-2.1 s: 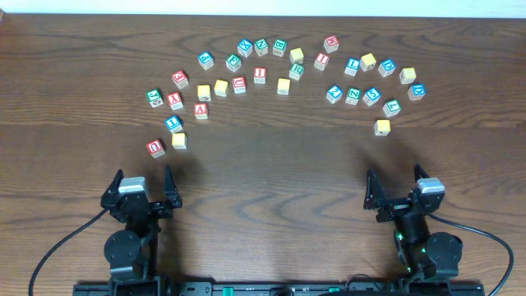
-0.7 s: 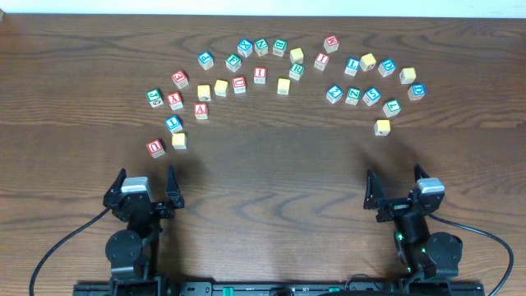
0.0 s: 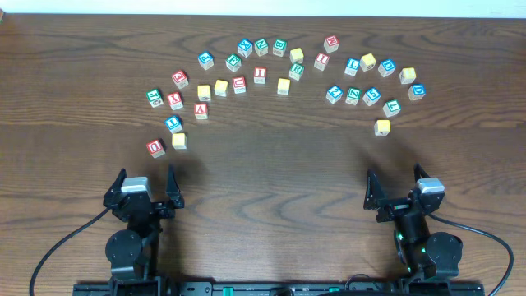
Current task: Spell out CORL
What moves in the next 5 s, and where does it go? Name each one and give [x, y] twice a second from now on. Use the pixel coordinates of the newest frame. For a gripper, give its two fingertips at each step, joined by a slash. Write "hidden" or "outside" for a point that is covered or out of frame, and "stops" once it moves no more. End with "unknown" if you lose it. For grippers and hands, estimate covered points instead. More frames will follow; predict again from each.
robot's left gripper: [127, 170]/[170, 167] [127, 170]/[170, 167] [132, 164]/[175, 165] [139, 130]/[182, 134] [154, 125]/[190, 121] [157, 134]/[190, 125] [164, 135]/[196, 128] [160, 131]/[192, 124] [158, 139]/[191, 132] [162, 123]/[186, 118] [167, 127]/[189, 123]
robot's right gripper: [370, 170]/[411, 165] [370, 170]/[411, 165] [370, 170]/[411, 165] [370, 171]/[411, 165] [370, 170]/[411, 165] [370, 170]/[411, 165] [372, 169]/[413, 164] [367, 167]/[408, 157] [368, 111]/[411, 102] [365, 78]/[405, 71] [362, 82]/[402, 74]

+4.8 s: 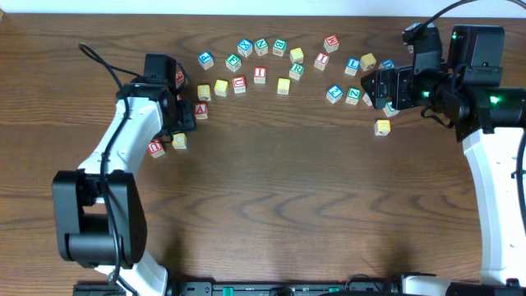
yellow C block: [179, 141] [179, 141] [179, 141] [181, 141] [186, 140] [190, 138] hidden hidden hidden hidden hidden
robot's left gripper: [167, 127]/[188, 123] [170, 134]/[190, 130] [173, 139]/[189, 135] [174, 141]/[188, 138] [180, 140]/[193, 138] [185, 140]/[195, 138] [216, 143]/[226, 143] [251, 138]/[261, 138] [256, 136]/[266, 137] stops
robot's right gripper: [362, 81]/[402, 73] [361, 83]/[401, 76] [361, 84]/[401, 76] [361, 84]/[401, 76] [361, 84]/[401, 76] [361, 86]/[401, 78] [361, 86]/[401, 78] [361, 90]/[400, 84] stops

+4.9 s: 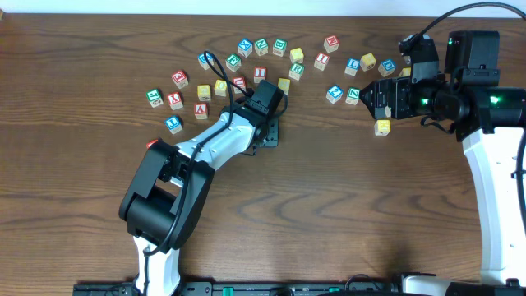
robot's left gripper: [255, 135]/[268, 136] [254, 135]/[266, 135] [253, 135]/[266, 135] [252, 134]/[268, 136] [240, 102]/[261, 103] [195, 69]/[219, 67] [209, 67]/[227, 69] [211, 74]/[228, 77] [209, 79]/[226, 82] [209, 84]/[226, 87] [211, 85]/[225, 87]

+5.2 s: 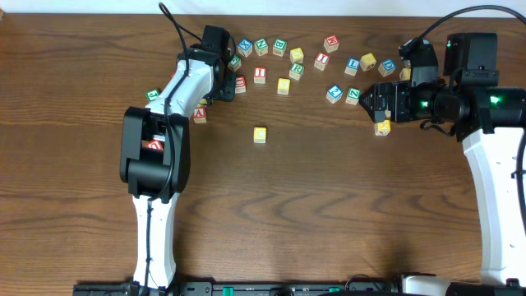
robot's left gripper: [211, 91]/[225, 93] [213, 90]/[224, 92] [214, 87]/[226, 88] [255, 114]/[266, 114] [266, 134]/[277, 134] [272, 133]/[283, 134] [272, 139]/[285, 140] [272, 138]/[286, 139] [268, 111]/[284, 112] [186, 82]/[203, 78] [167, 80]/[185, 76]
robot's right gripper: [361, 99]/[399, 94] [361, 99]/[399, 94] [361, 98]/[400, 94] [366, 97]/[407, 93] [369, 97]/[411, 93] [369, 97]/[411, 93] [369, 97]/[411, 93] [369, 97]/[411, 93] [369, 96]/[410, 92] [366, 96]/[407, 93] [359, 87]/[403, 86]

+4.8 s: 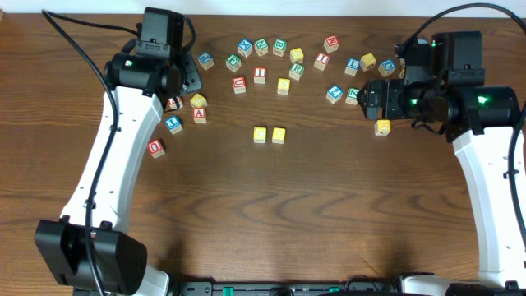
green R block: [296, 72] [296, 72] [296, 72] [296, 72] [296, 72] [296, 72] hidden hidden hidden hidden [304, 110]
robot's left gripper: [169, 81]/[187, 76] [166, 80]/[184, 76] [156, 81]/[177, 76] [163, 89]/[183, 84] [164, 91]/[184, 86] [164, 97]/[184, 91] stops
robot's right gripper: [357, 96]/[399, 94] [361, 74]/[406, 74] [340, 52]/[379, 54] [322, 63]/[359, 65] [286, 51]/[313, 56] [285, 64]/[310, 70] [285, 70]/[309, 77] [292, 70]/[305, 74] [298, 77]/[305, 77] [303, 86]/[310, 86] [299, 113]/[306, 112]

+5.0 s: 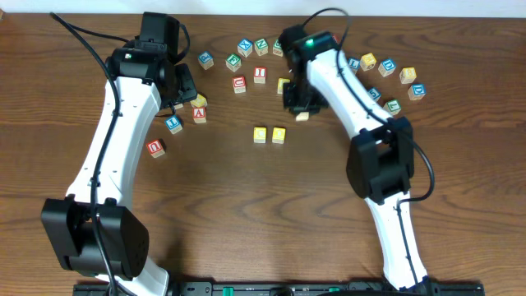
green R block: [302, 113] [296, 127] [297, 130] stops
robot's left gripper: [164, 96]/[184, 91] [164, 96]/[184, 90] [164, 96]/[184, 90] [164, 96]/[184, 90] [164, 96]/[184, 90] [164, 96]/[184, 90] [176, 94]/[178, 93] [215, 114]/[217, 113] [226, 121]/[227, 121] [226, 121]/[227, 121] [220, 116]/[221, 115]
robot's right gripper: [297, 115]/[304, 115] [292, 129]/[299, 129] [292, 133]/[302, 132] [292, 136]/[302, 135] [293, 140]/[300, 139] [295, 121]/[298, 121] [295, 112]/[295, 112] [294, 116]/[294, 116] [293, 118]/[293, 118] [293, 125]/[293, 125] [309, 96]/[313, 96]

